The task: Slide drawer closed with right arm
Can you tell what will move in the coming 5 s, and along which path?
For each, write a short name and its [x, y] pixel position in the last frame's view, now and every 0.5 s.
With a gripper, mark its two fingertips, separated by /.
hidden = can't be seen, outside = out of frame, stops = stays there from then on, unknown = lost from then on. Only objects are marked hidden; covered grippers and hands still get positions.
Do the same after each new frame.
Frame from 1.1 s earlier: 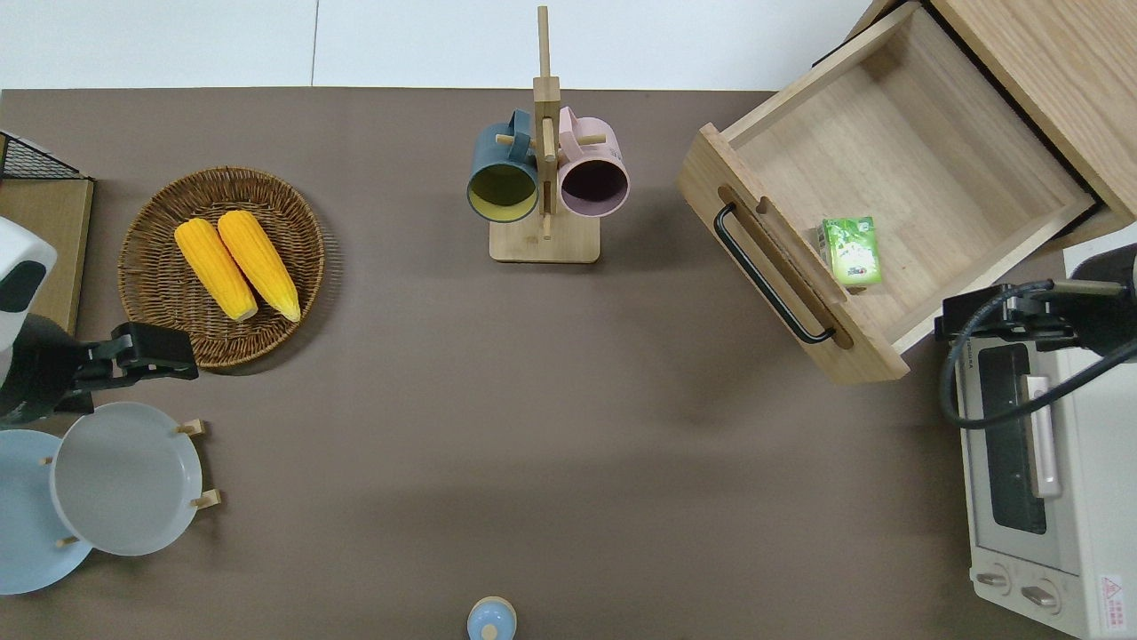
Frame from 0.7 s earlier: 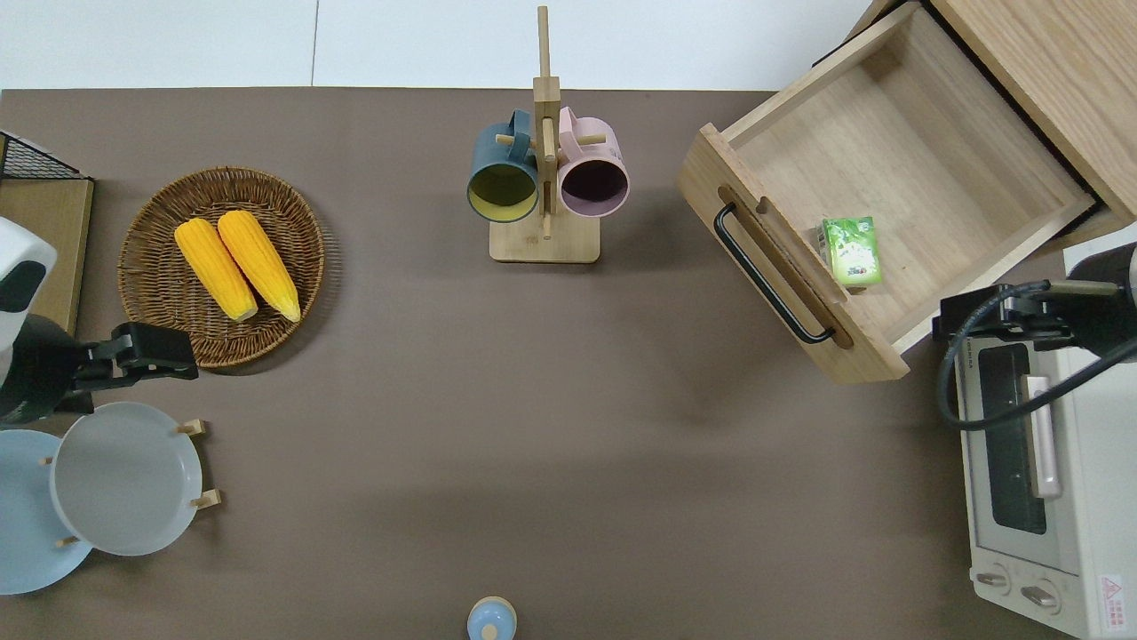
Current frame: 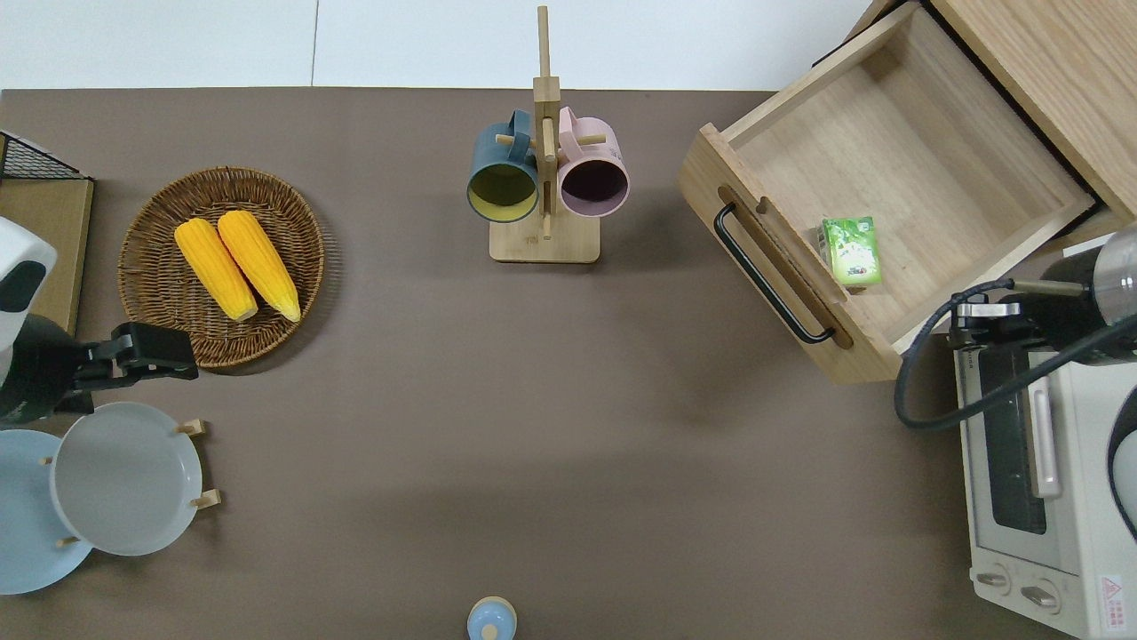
wooden drawer with black handle: [883, 199] [883, 199] [883, 199] [883, 199] [883, 199] [883, 199] [883, 199] [883, 199] [883, 199] [891, 192] [945, 155]
robot's right gripper: [962, 341]/[953, 340] [922, 361]/[921, 361] [840, 402]/[840, 402] [756, 425]/[755, 425] [684, 419]/[683, 418] [698, 389]/[698, 389] [695, 359]/[694, 358] [719, 334]/[718, 333] [734, 312]/[734, 311] [766, 295]/[766, 295] [819, 268]/[819, 268]

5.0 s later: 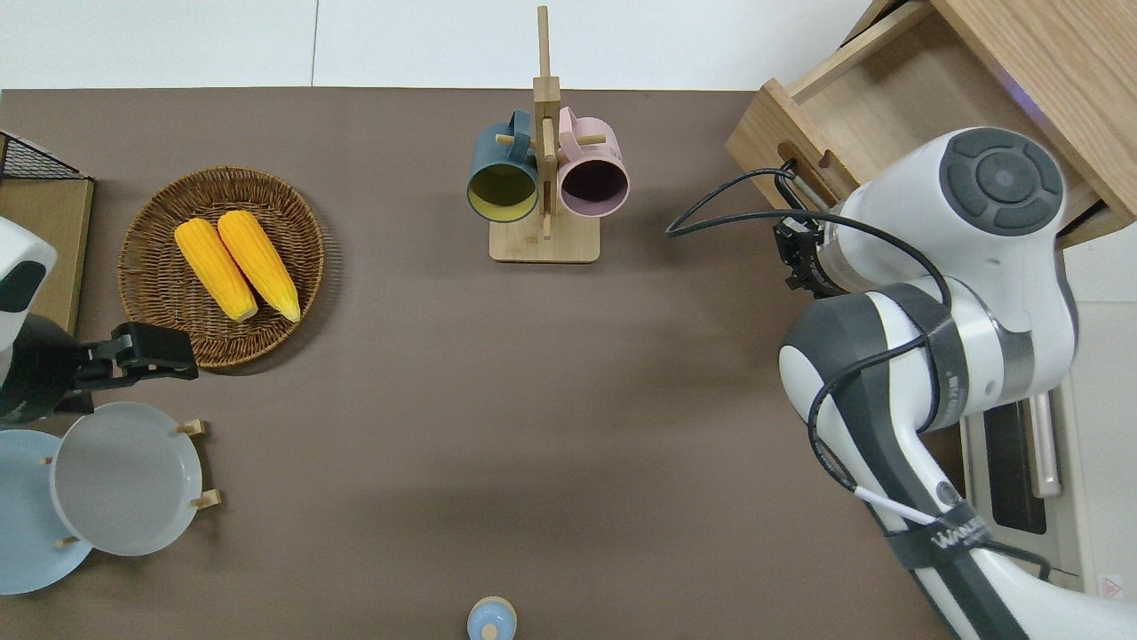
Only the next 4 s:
wooden drawer with black handle: [945, 155] [972, 135] [1053, 77] [1069, 65] stops
robot's right gripper: [819, 268]/[819, 268] [876, 247]/[875, 247] [948, 225]/[947, 224] [959, 222]/[959, 222] [919, 214]/[919, 214] [903, 264]/[864, 248] [1010, 308]/[918, 304] [1034, 334]/[940, 337] [1021, 334]/[926, 340]

